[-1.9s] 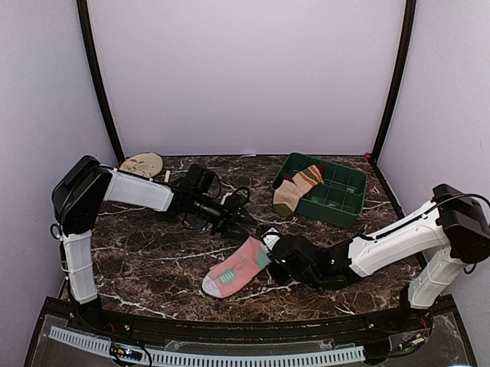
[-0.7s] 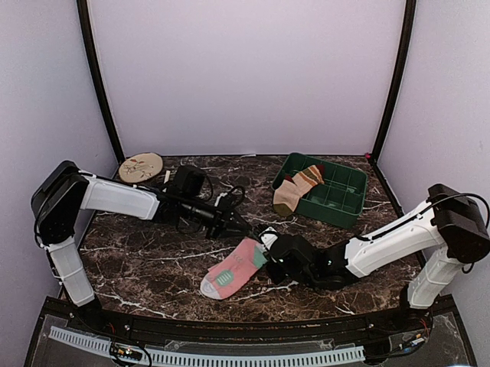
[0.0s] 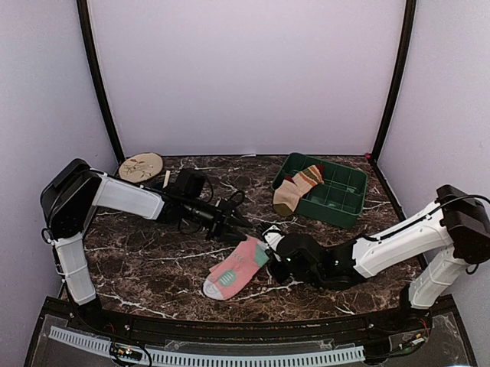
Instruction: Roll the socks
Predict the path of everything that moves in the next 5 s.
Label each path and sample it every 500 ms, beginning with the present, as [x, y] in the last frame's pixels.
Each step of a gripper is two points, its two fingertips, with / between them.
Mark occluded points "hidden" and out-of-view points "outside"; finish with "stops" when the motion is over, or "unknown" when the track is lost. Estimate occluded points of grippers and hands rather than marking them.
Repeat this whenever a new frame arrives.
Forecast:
pink sock pair: [237, 269] [237, 268] [236, 270] [234, 272] [233, 273] [232, 274] [234, 272] [238, 268] [241, 264] [242, 260] [242, 260]
robot's left gripper: [247, 238]/[252, 227] [247, 243]/[253, 232] [253, 249]/[260, 239] [253, 251]/[259, 241] [251, 257]/[257, 248] [254, 253]/[255, 252] [255, 251]/[256, 251] [255, 247]/[255, 247] [255, 243]/[255, 243] stops
robot's right gripper: [267, 251]/[267, 251] [268, 251]/[268, 251] [265, 256]/[265, 256] [264, 257]/[264, 257] [261, 262]/[261, 261] [260, 263]/[261, 263] [258, 271]/[264, 265] [261, 264]/[274, 255] [271, 234]/[285, 234] [278, 238]/[287, 252] [270, 234]/[273, 254]

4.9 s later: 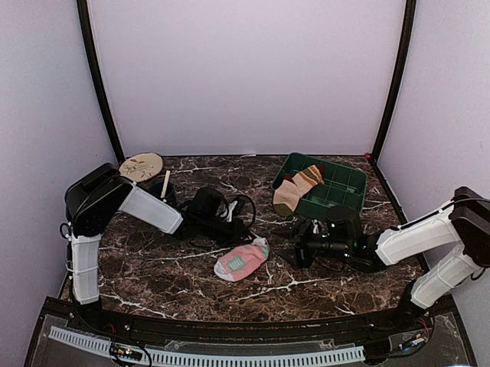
robot's right gripper: [272, 233]/[276, 252] [267, 238]/[268, 258] [263, 234]/[263, 254] [264, 228]/[263, 247] [263, 232]/[263, 245] [263, 234]/[263, 243] [266, 243]/[266, 243] [270, 248]/[270, 248] [269, 252]/[269, 252] stops

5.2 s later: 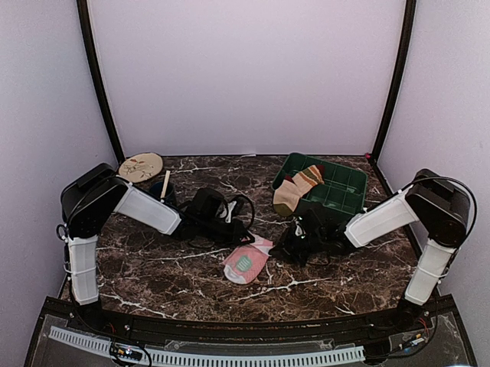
robot's left gripper: [252, 240]/[253, 240] [244, 241]/[247, 240] [237, 237]/[241, 235] [250, 209]/[250, 209] [258, 235]/[258, 235] [252, 244]/[252, 244] [251, 246]/[251, 246] [249, 245]/[249, 245] [250, 240]/[250, 240] [249, 244]/[249, 244] [248, 244]/[248, 244]
robot's right gripper: [272, 253]/[272, 253] [272, 250]/[272, 250] [271, 249]/[271, 249] [271, 249]/[271, 249] [271, 249]/[271, 249] [269, 249]/[269, 249] [266, 249]/[266, 249] [265, 249]/[265, 249] [265, 249]/[265, 249] [263, 251]/[263, 251] [257, 248]/[264, 252]

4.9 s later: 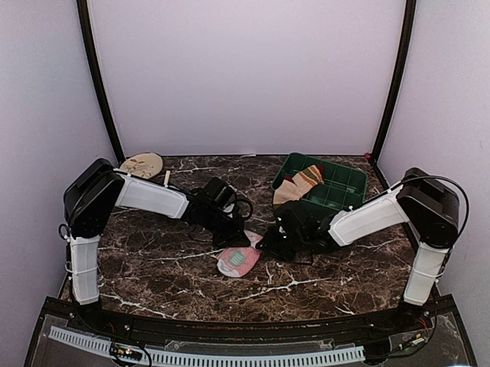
pink sock pair: [241, 254] [241, 254] [241, 254] [241, 254] [241, 254] [241, 254] [240, 254] [239, 255] [238, 258] [236, 264] [233, 269]
robot's left gripper: [248, 244]/[248, 244] [248, 245]/[248, 245] [248, 246]/[248, 246] [248, 247]/[248, 247] [248, 247]/[248, 247] [248, 247]/[248, 247] [248, 247]/[248, 247] [245, 249]/[245, 249] [229, 249]/[229, 249] [229, 248]/[229, 248] [231, 248]/[235, 245]
robot's right gripper: [258, 248]/[264, 252] [263, 250]/[274, 255] [272, 242]/[288, 245] [262, 238]/[275, 239] [254, 238]/[265, 238] [256, 242]/[262, 242] [260, 243]/[260, 243] [259, 246]/[260, 246] [261, 247]/[262, 247] [258, 254]/[259, 253] [255, 261]/[256, 260]

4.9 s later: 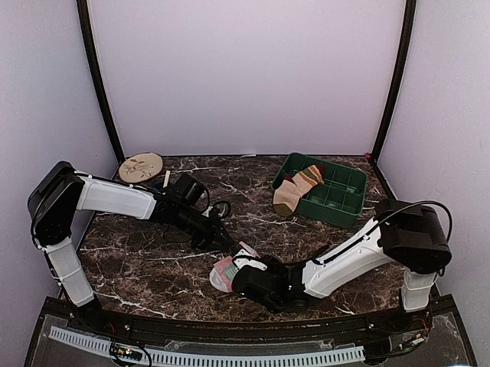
pink sock pair: [234, 268] [231, 274] [229, 278] [227, 280] [227, 280] [230, 279] [234, 277] stops
robot's left gripper: [231, 248]/[235, 245] [234, 255]/[242, 248] [237, 263]/[246, 256] [233, 270]/[243, 264] [240, 267]/[241, 267] [242, 267]/[242, 267] [244, 262]/[245, 261] stops
robot's right gripper: [255, 260]/[256, 259] [251, 265]/[252, 264] [247, 269]/[248, 268] [246, 271]/[247, 270] [247, 272]/[247, 271] [244, 275]/[258, 263] [255, 267]/[274, 258] [259, 254]/[276, 252] [252, 260]/[267, 263] [248, 261]/[261, 266] [253, 265]/[256, 267]

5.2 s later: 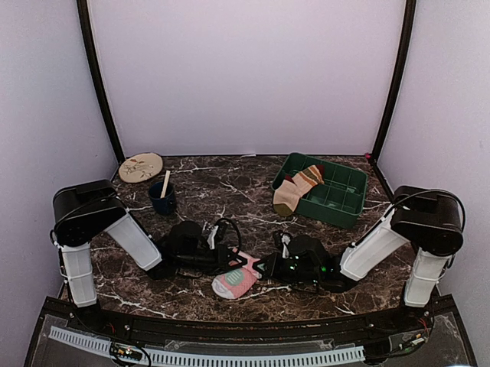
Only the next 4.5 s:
pink sock pair: [237, 275] [238, 273] [236, 278] [236, 283] [237, 283] [238, 284] stops
robot's left gripper: [246, 263]/[246, 263] [235, 264]/[240, 261] [231, 255]/[237, 249] [231, 264]/[239, 255] [236, 267]/[246, 256] [239, 270]/[250, 259] [236, 272]/[247, 260] [238, 278]/[252, 263] [244, 274]/[251, 267] [247, 272]/[248, 270]
robot's right gripper: [254, 266]/[255, 266] [257, 263]/[258, 263] [248, 264]/[249, 264] [250, 272]/[252, 271] [251, 273]/[252, 272] [252, 274]/[254, 273] [253, 273]/[254, 272] [253, 274]/[254, 273] stops

